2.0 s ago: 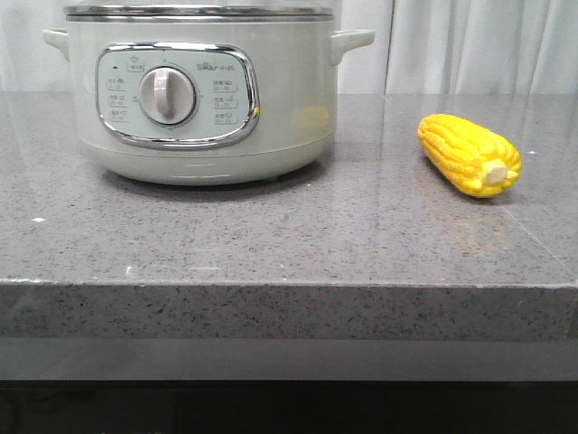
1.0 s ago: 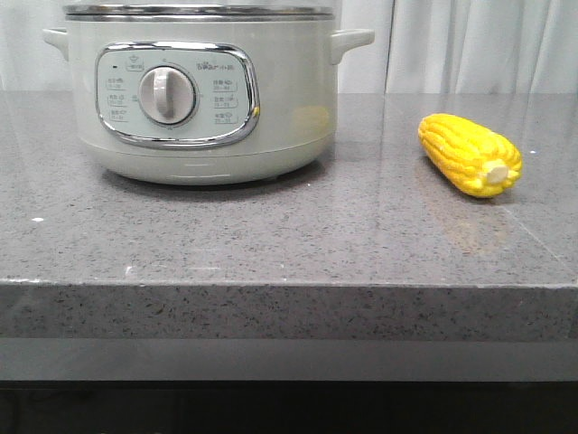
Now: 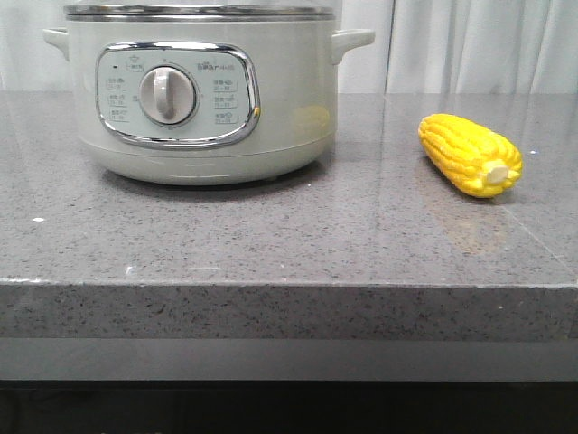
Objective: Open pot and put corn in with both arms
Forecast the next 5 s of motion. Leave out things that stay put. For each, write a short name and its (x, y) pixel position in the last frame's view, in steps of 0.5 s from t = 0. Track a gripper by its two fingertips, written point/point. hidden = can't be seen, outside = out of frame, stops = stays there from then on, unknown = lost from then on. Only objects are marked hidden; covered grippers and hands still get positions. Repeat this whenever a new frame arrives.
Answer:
robot's right gripper: outside outside outside outside outside outside outside outside outside (506, 62)/(573, 64) (442, 115)/(501, 120)

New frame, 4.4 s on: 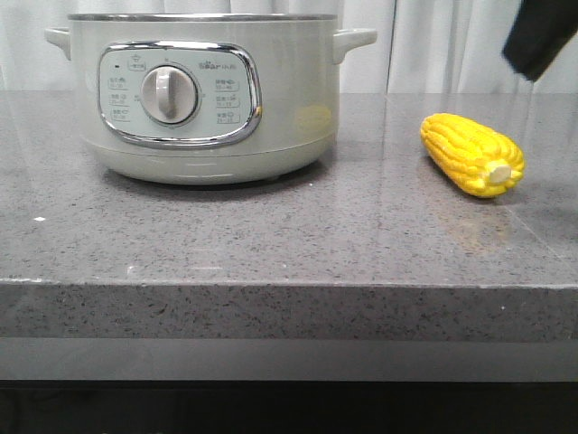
yellow corn cob: (470, 155) (470, 155) (470, 155) (471, 156) hidden hidden (267, 2) (262, 13) hidden hidden hidden
robot's right gripper: (528, 46)/outside (448, 104)/(508, 109) (435, 145)/(492, 149) (448, 145)/(491, 148) (451, 15)/(495, 21) outside outside outside/(274, 6) outside outside outside

